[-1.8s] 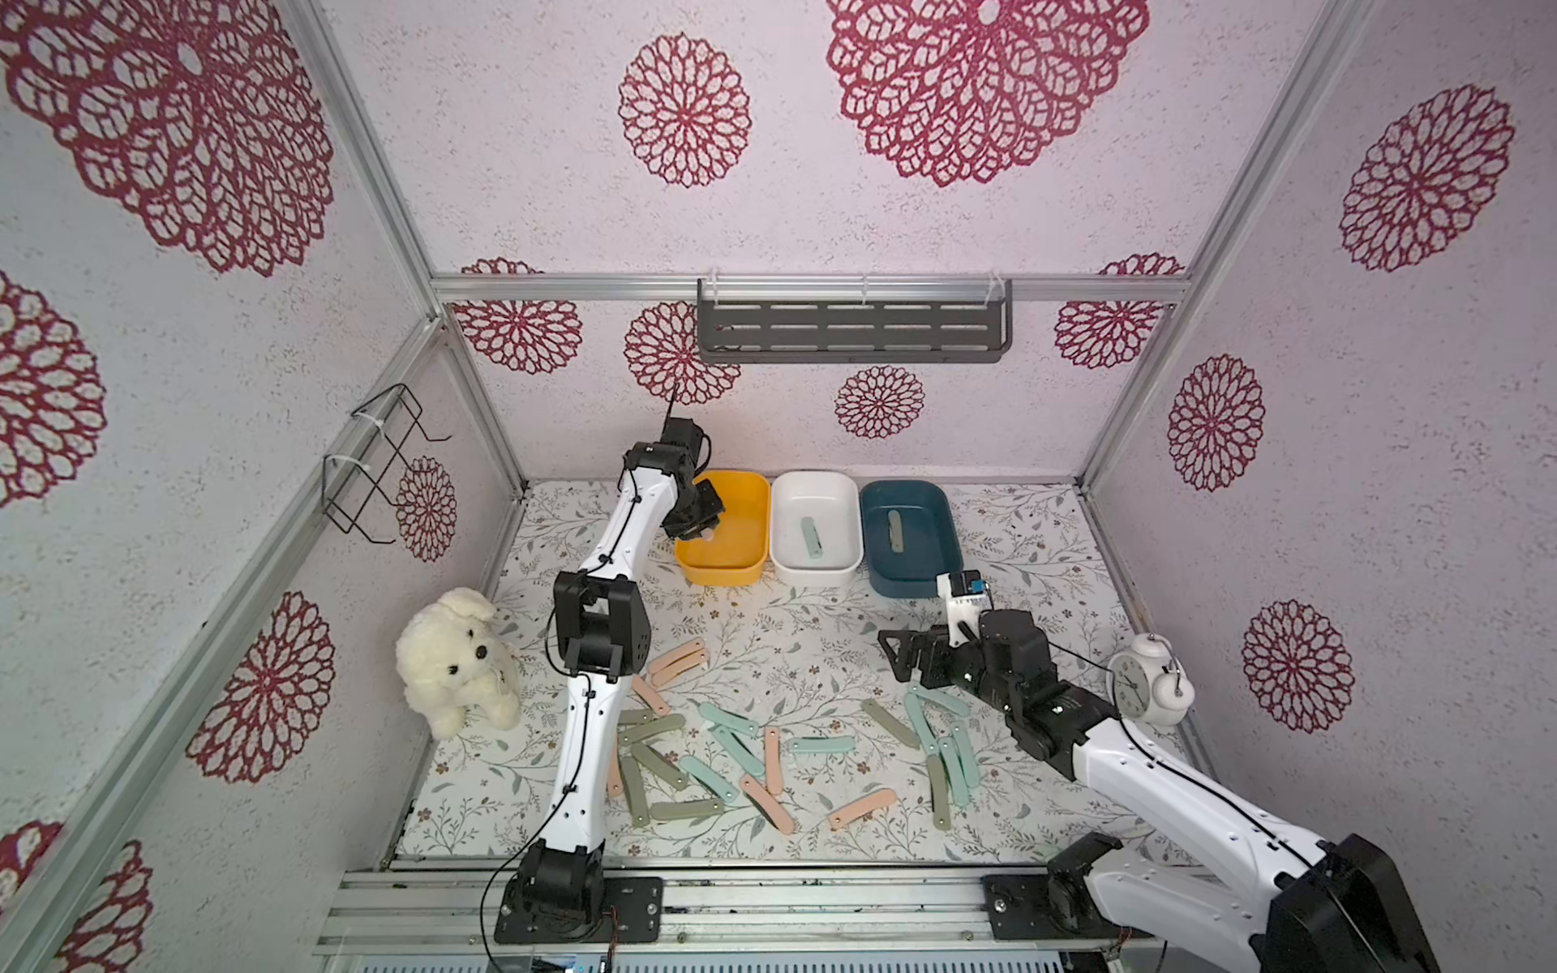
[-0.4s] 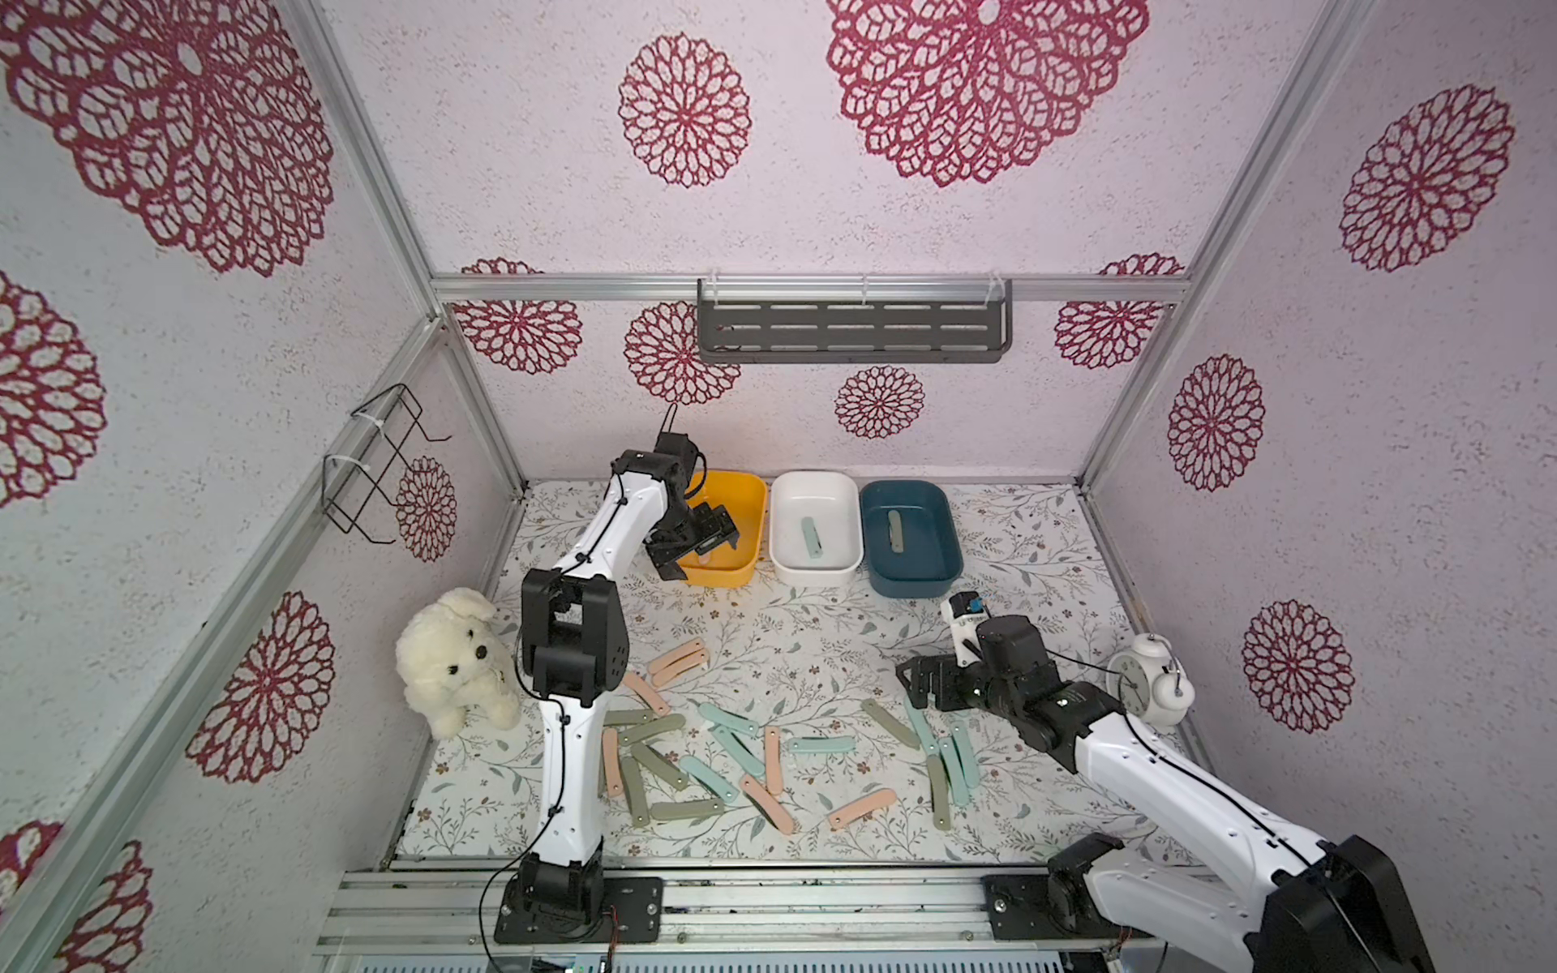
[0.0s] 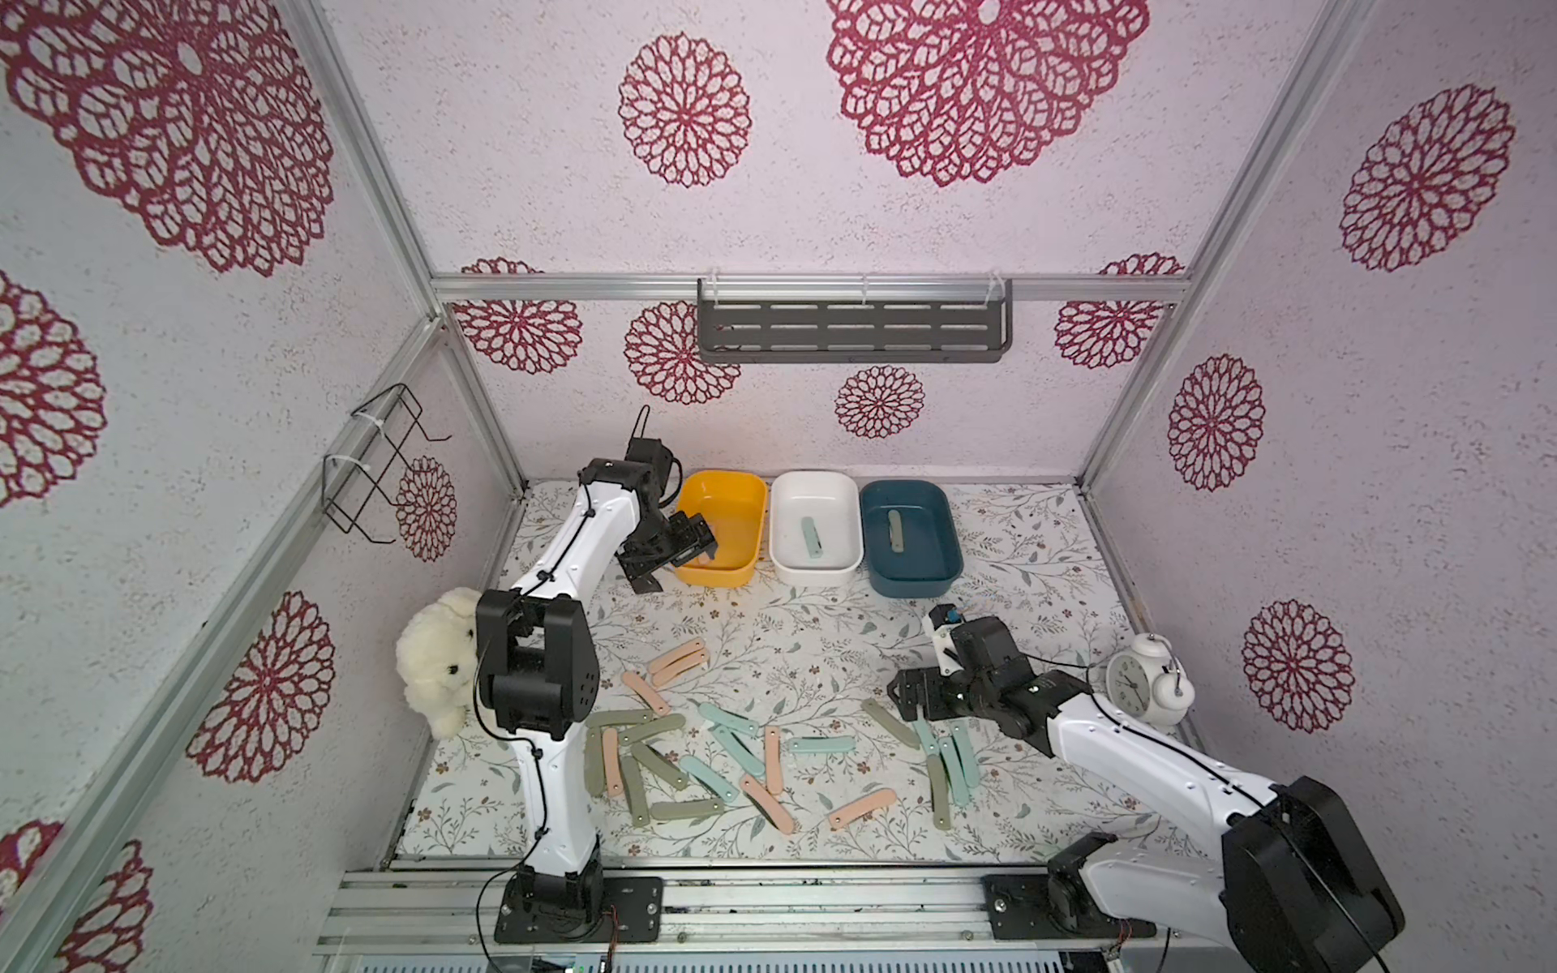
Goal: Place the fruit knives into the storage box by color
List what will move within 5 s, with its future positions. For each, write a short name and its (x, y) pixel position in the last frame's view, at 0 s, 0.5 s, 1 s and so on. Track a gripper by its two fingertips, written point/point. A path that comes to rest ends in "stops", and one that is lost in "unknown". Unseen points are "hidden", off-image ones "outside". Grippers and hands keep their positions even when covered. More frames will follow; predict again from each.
olive green folding fruit knife: (890, 722) (890, 722) (890, 722) (890, 722) (890, 722) (890, 722) hidden (866, 703) (858, 678) stops
left gripper: (657, 589)/(713, 547) (674, 581)/(730, 540) (657, 584)/(710, 540) (650, 581)/(705, 538) (643, 606)/(708, 576) (650, 607)/(716, 580) (658, 604)/(723, 579) stops
right gripper: (888, 684)/(907, 720) (888, 664)/(907, 703) (885, 649)/(905, 688) (866, 645)/(885, 679) (862, 689)/(881, 719) (867, 710)/(886, 737) (868, 715)/(886, 738) (857, 702)/(872, 710) (846, 670)/(861, 675) (845, 665)/(860, 669) (852, 663)/(869, 665)

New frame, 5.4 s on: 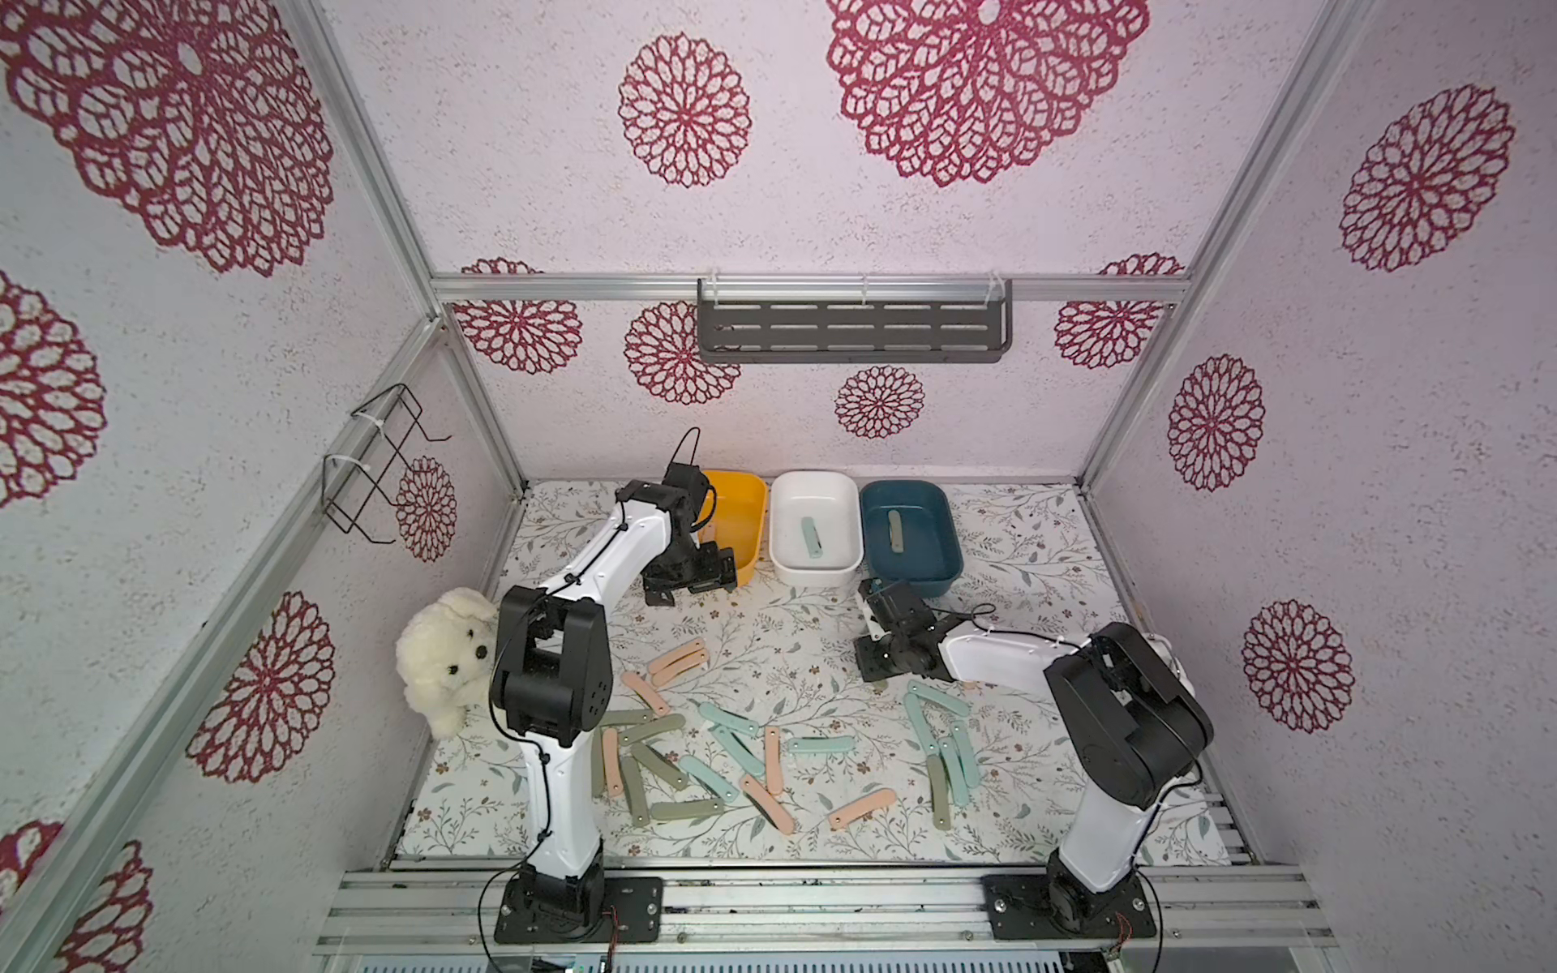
left gripper: (672, 603)/(735, 584) (678, 602)/(739, 581) (693, 581)/(747, 547) (689, 559)/(744, 528) (652, 545)/(705, 508) (654, 550)/(708, 511) (654, 550)/(708, 513) (650, 589)/(705, 552) (684, 598)/(742, 569) (689, 591)/(744, 559) (701, 574)/(754, 540)
right gripper: (864, 676)/(878, 679) (870, 676)/(884, 679) (878, 657)/(893, 659) (871, 577)/(885, 579) (868, 542)/(883, 545) (868, 540)/(883, 542) (861, 518)/(883, 523) (871, 530)/(890, 538) (903, 679)/(915, 701) (915, 720)/(925, 742) (912, 727)/(925, 739)

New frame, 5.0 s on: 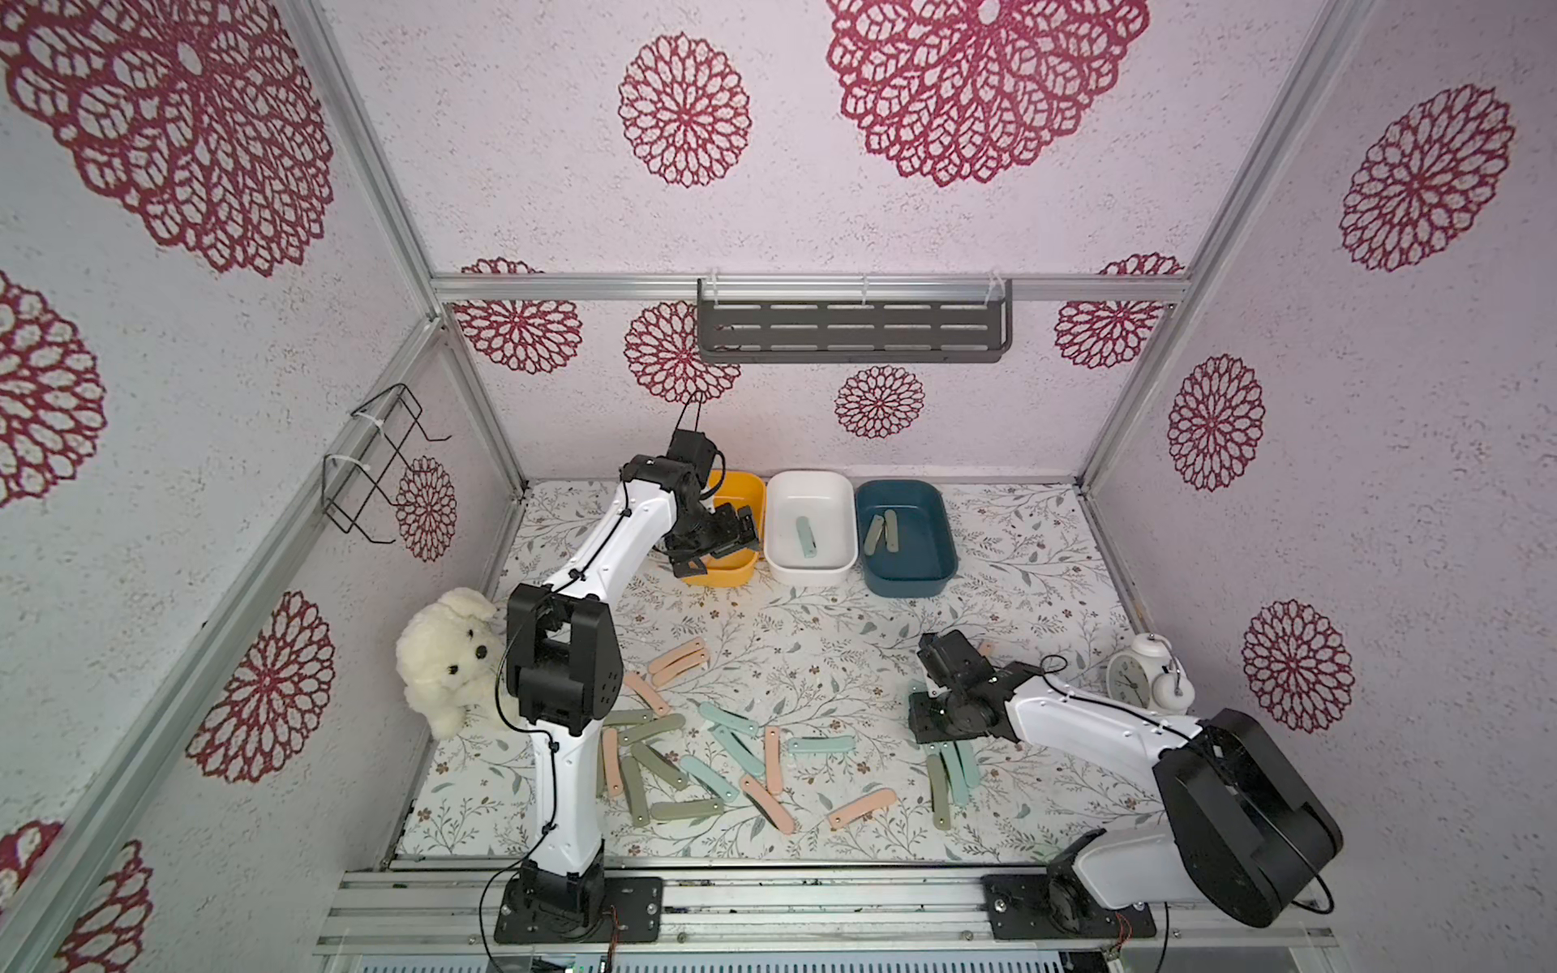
mint green folding fruit knife: (920, 720) (901, 697) (888, 680) (884, 671) (879, 655) (878, 654) (877, 652) (877, 648) (878, 645) (873, 638) (867, 638)
left gripper: (701, 574)/(754, 540) (695, 583)/(750, 554) (694, 584)/(749, 555) (701, 567)/(755, 534) (689, 550)/(741, 514) (674, 555)/(727, 517) (672, 560)/(725, 521) (670, 562)/(722, 523) (664, 560)/(716, 520) (652, 564)/(702, 521) (655, 575)/(705, 533)
right gripper: (912, 727)/(925, 739) (892, 703)/(906, 709) (878, 685)/(893, 687) (872, 677)/(889, 679) (869, 641)/(886, 646) (868, 634)/(885, 639) (865, 647)/(883, 649) (862, 655)/(881, 656) (864, 652)/(883, 654) (857, 647)/(877, 649) (850, 646)/(870, 647)

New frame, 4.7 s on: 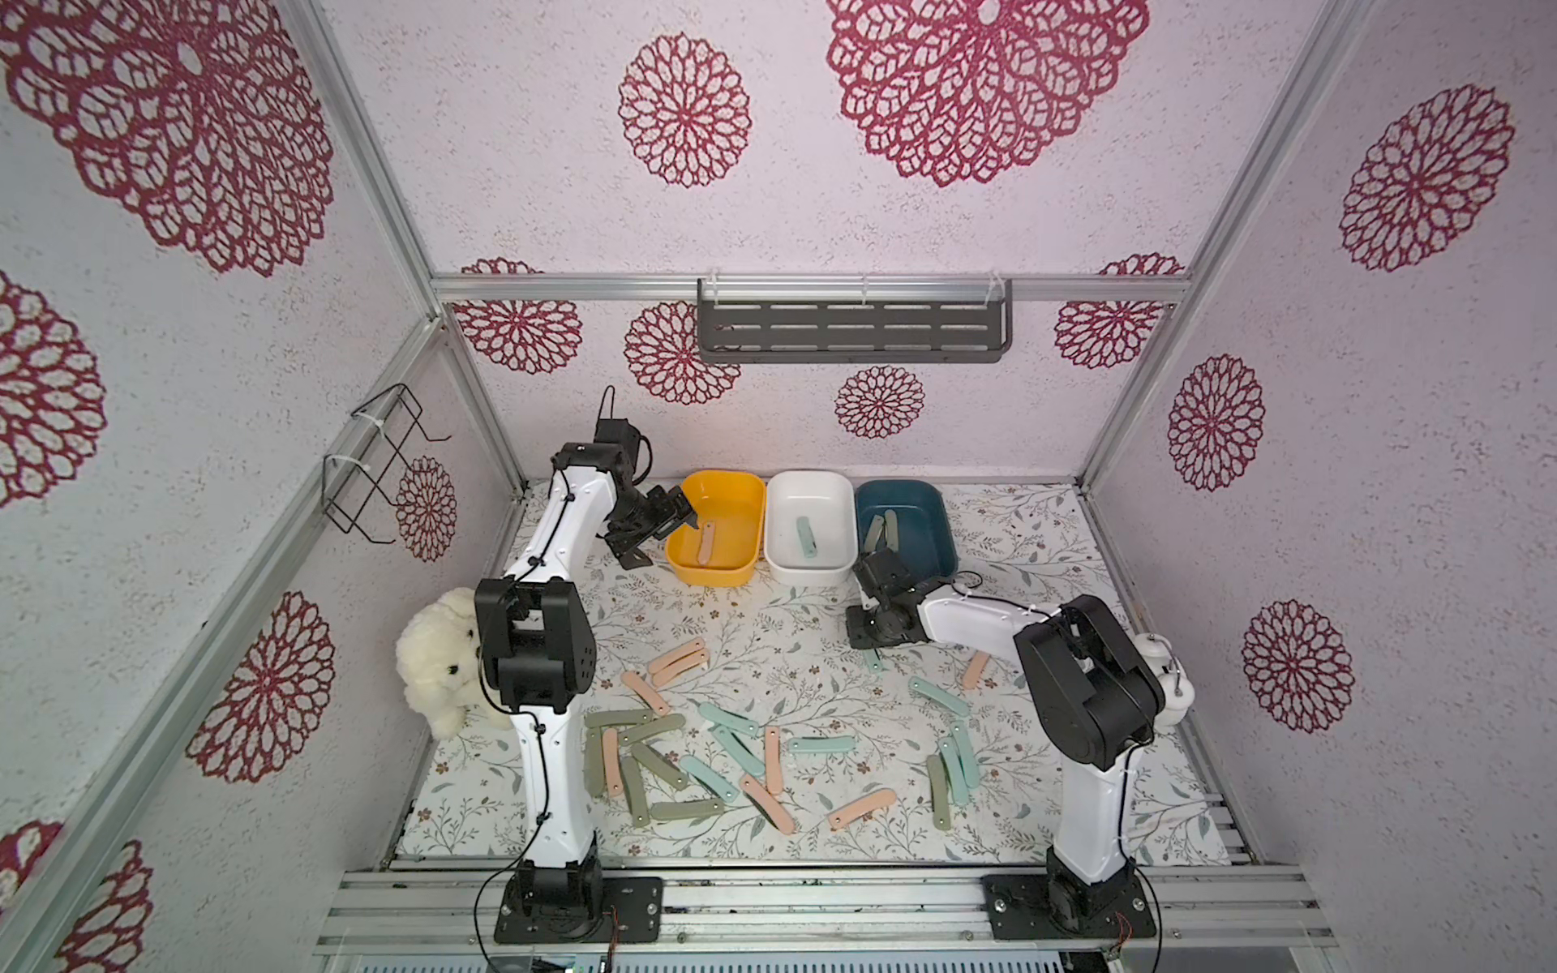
mint green folding fruit knife: (871, 635) (864, 640) (856, 645) (836, 598) (805, 528) (820, 535) (820, 538) hidden hidden hidden (820, 538)
left gripper: (647, 567)/(696, 523) (660, 580)/(712, 540) (674, 594)/(727, 557) (677, 591)/(728, 555) (679, 584)/(730, 547) (684, 581)/(735, 545) (679, 577)/(732, 542) (677, 602)/(736, 572) (679, 632)/(742, 606) (694, 680)/(754, 656) (705, 718)/(764, 696)
right gripper: (854, 645)/(873, 647) (848, 647)/(867, 647) (842, 649)/(861, 647) (819, 601)/(839, 601) (786, 528)/(805, 528) (805, 538)/(825, 538) (781, 516)/(815, 516) (782, 517)/(804, 540) (787, 530)/(800, 570) (808, 588)/(825, 625) (825, 635)/(844, 669)

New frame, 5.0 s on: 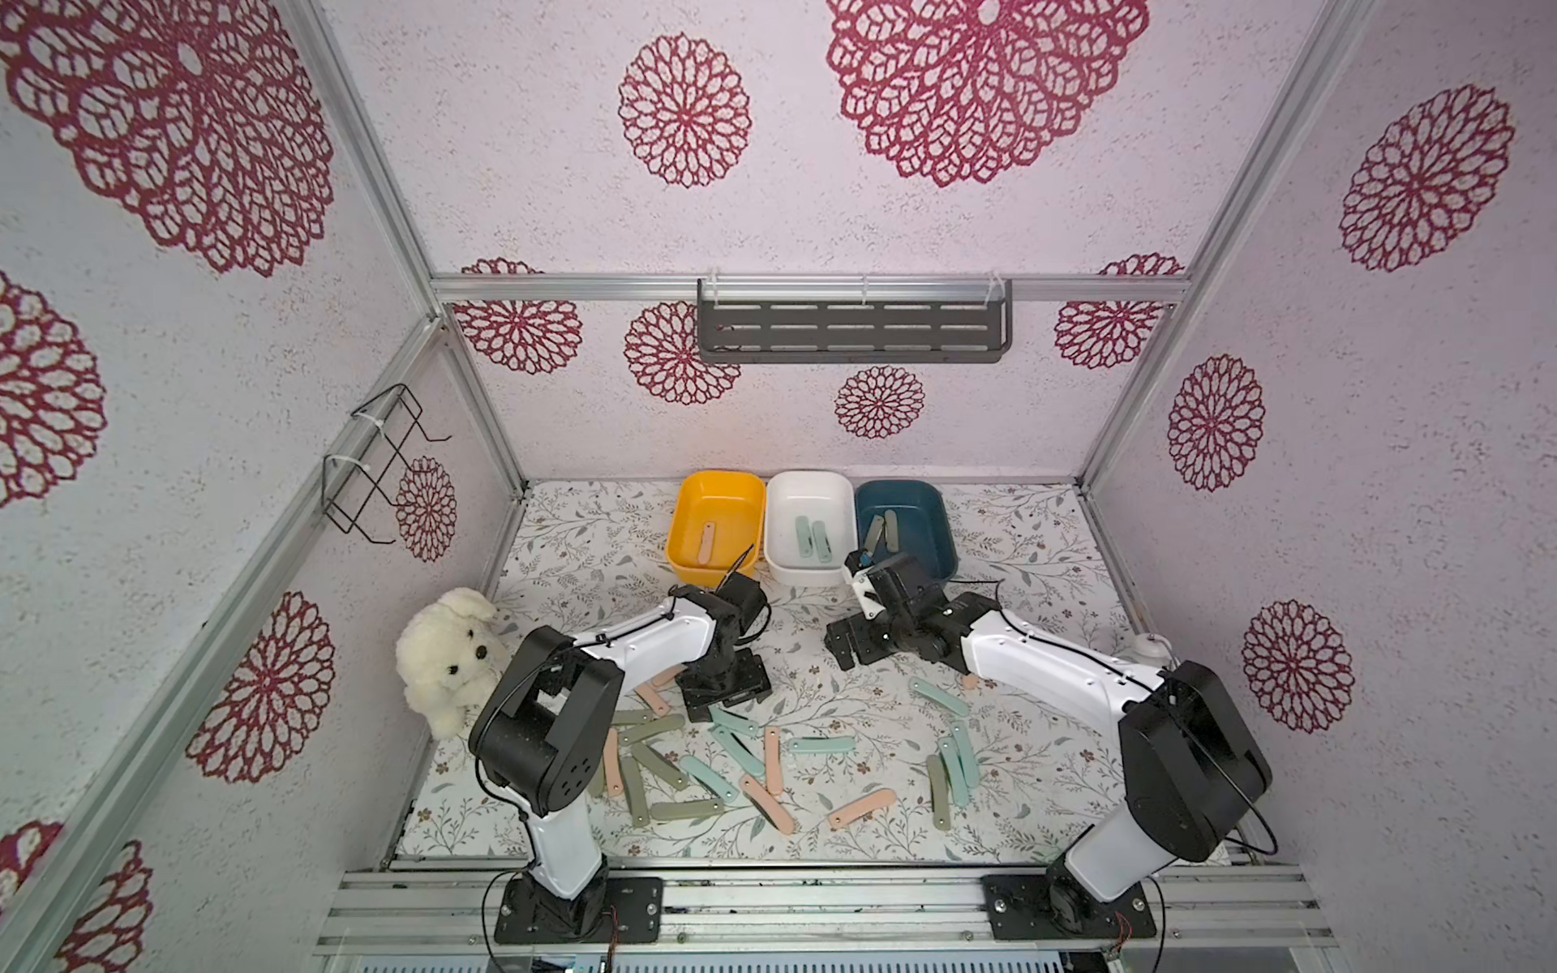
mint green folding fruit knife: (735, 720) (735, 719) (735, 718) (736, 716) (738, 712) (730, 718) (735, 714) (742, 691) (749, 654) (773, 554) hidden
left gripper: (705, 718)/(764, 696) (708, 715)/(763, 696) (711, 712)/(762, 696) (715, 707)/(761, 694) (722, 699)/(753, 692) (718, 713)/(737, 710) (725, 708)/(744, 705) (731, 683)/(751, 680) (737, 645)/(757, 642) (763, 551)/(783, 547) (780, 527)/(800, 523)
right gripper: (825, 635)/(844, 669) (824, 636)/(843, 670) (823, 637)/(842, 671) (823, 636)/(843, 670) (827, 632)/(847, 666) (830, 630)/(847, 664) (824, 625)/(843, 659) (828, 615)/(845, 649) (837, 603)/(852, 637) (868, 595)/(879, 630) (886, 604)/(896, 640)

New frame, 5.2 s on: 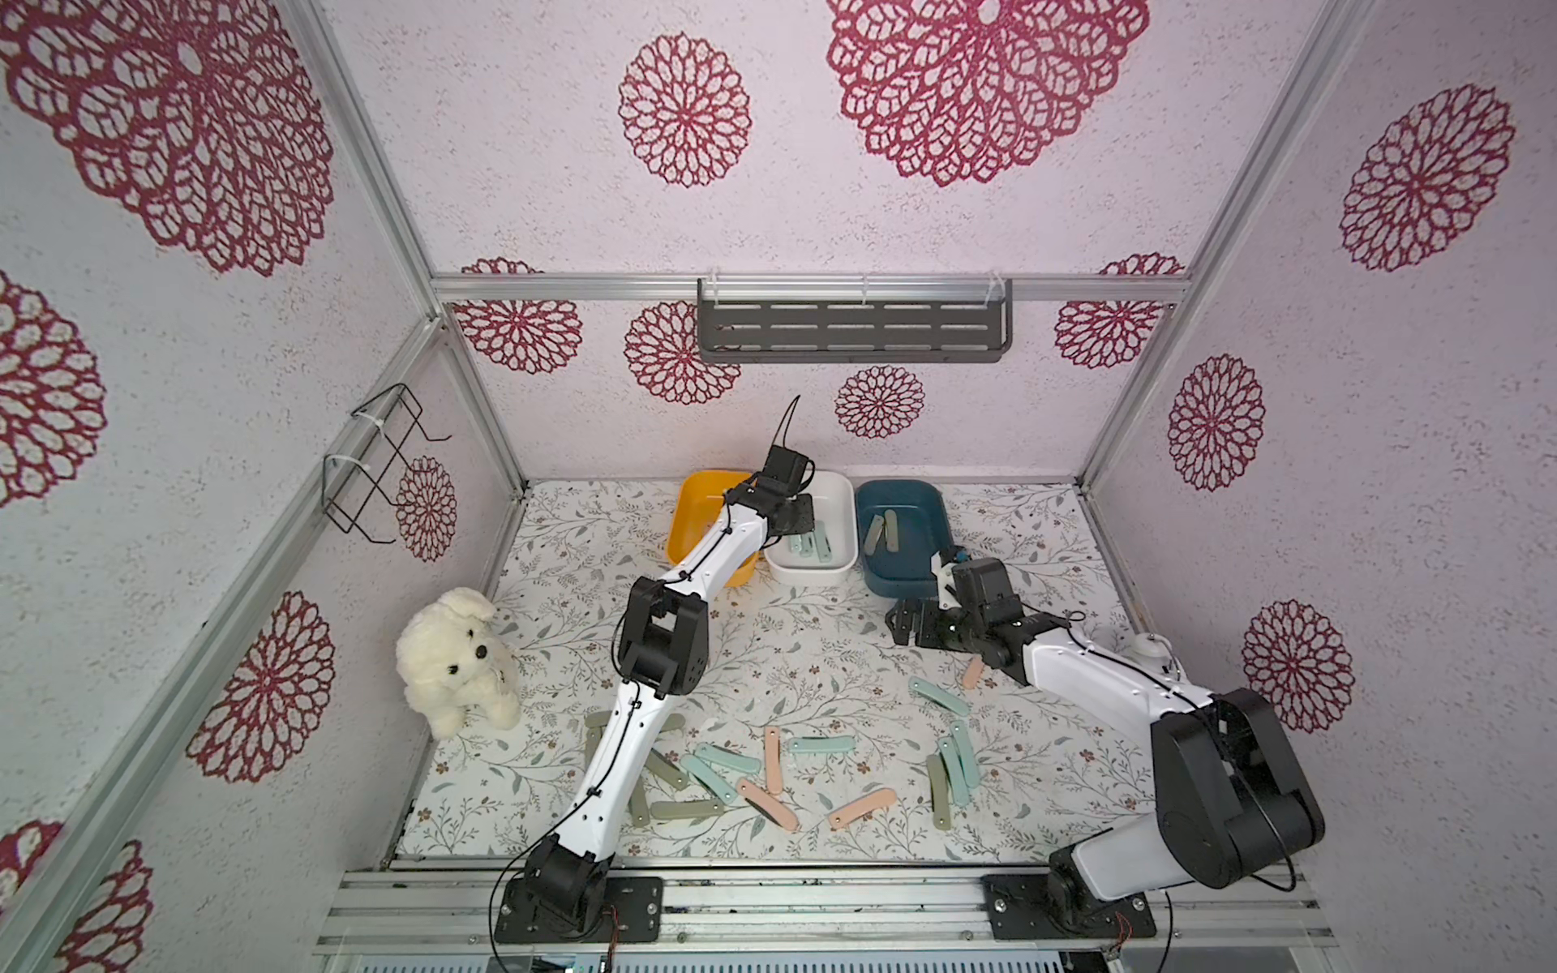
mint green folding fruit knife: (939, 696) (939, 696) (939, 696) hidden hidden hidden hidden hidden hidden (842, 598) (810, 538)
left gripper: (783, 535)/(803, 530) (783, 523)/(829, 515) (805, 533)/(852, 523) (798, 565)/(842, 553) (788, 589)/(833, 577) (780, 592)/(828, 580) (773, 590)/(821, 577) (763, 589)/(813, 575) (752, 584)/(803, 569) (727, 572)/(776, 552) (684, 577)/(735, 550)
right gripper: (888, 608)/(898, 645) (916, 622)/(924, 655) (925, 667)/(932, 696) (917, 685)/(926, 711) (911, 702)/(921, 722) (907, 715)/(918, 731) (904, 721)/(916, 735) (892, 708)/(905, 720) (876, 684)/(888, 696) (834, 618)/(847, 630) (808, 547)/(820, 559)

